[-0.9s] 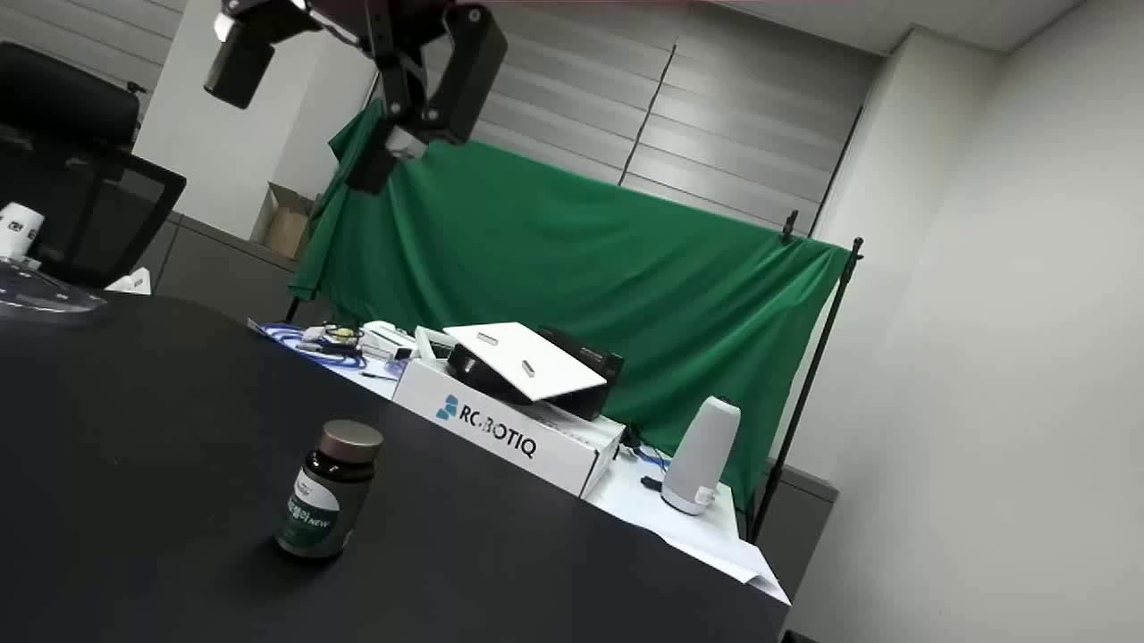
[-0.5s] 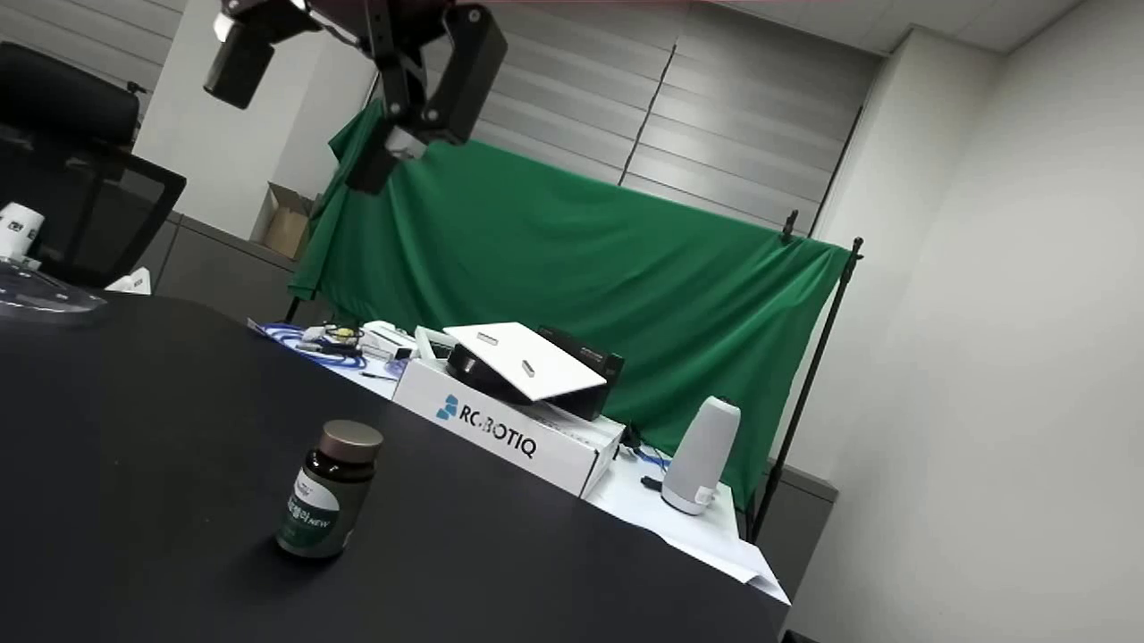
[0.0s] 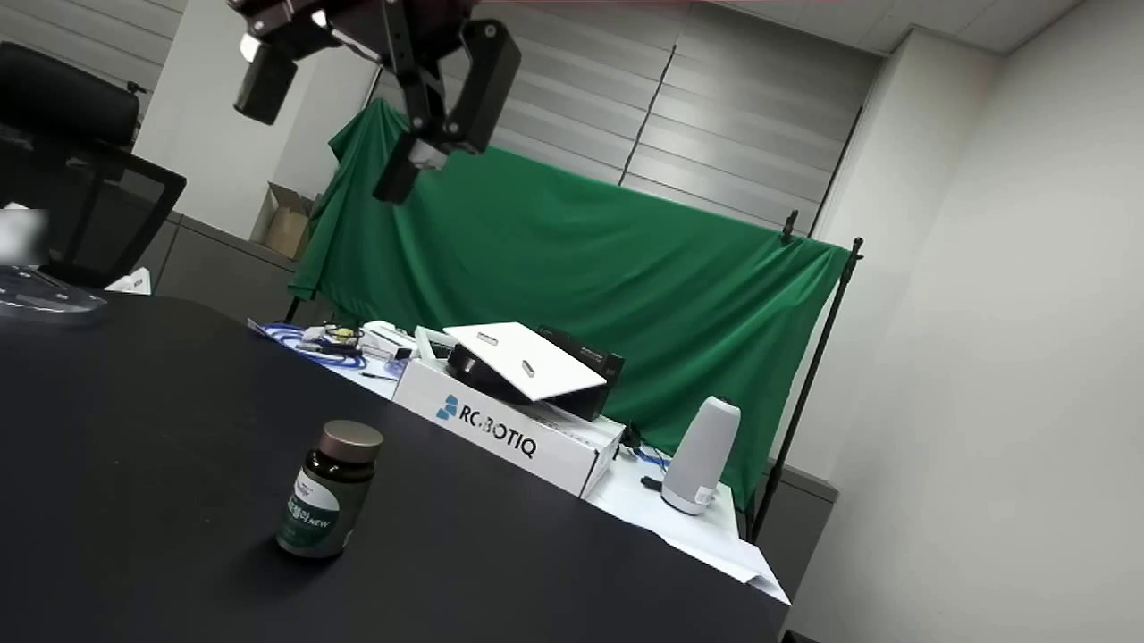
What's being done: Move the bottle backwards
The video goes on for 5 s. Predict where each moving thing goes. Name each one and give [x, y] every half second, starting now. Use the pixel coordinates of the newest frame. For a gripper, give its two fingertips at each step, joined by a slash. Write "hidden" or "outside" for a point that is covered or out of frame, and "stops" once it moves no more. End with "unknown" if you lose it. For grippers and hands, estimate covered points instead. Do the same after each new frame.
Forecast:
dark pill bottle with green label: [329, 491] [329, 491] [329, 491] [329, 491] [329, 491] [329, 491] [329, 491] [329, 491] [345, 466] [368, 394] [365, 386]
gripper: [386, 196]/[262, 120] [446, 282]/[346, 233] [448, 360]/[363, 324] [447, 406]/[366, 374] [423, 422]/[341, 389] [396, 436]/[313, 403] [386, 447]/[302, 413] [382, 448]/[329, 429] [398, 427]/[345, 406] [425, 354]/[371, 333] [424, 346]/[369, 325]

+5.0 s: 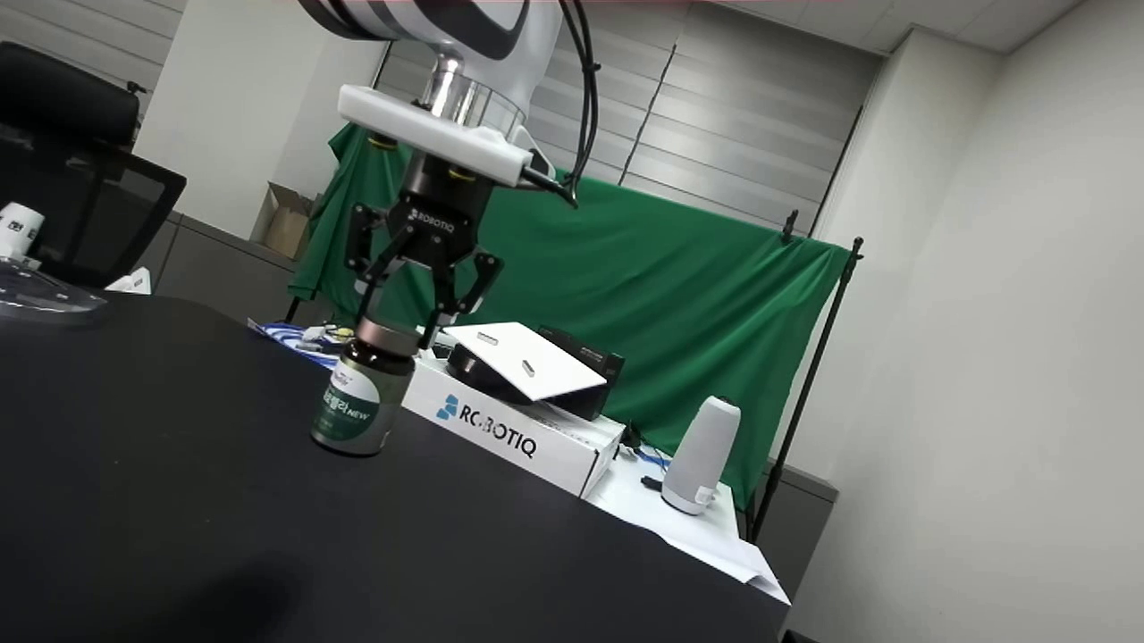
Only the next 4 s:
dark pill bottle with green label: [365, 386] [392, 389] [420, 392] [440, 395] [431, 397] [423, 399] [420, 409] [417, 418] [415, 427]
gripper: [424, 346]/[369, 325] [424, 346]/[368, 325] [436, 354]/[382, 334] [487, 365]/[443, 353] [476, 368]/[439, 357] [455, 374]/[419, 364] [445, 393]/[409, 383] [451, 394]/[406, 381] [492, 335]/[436, 320]

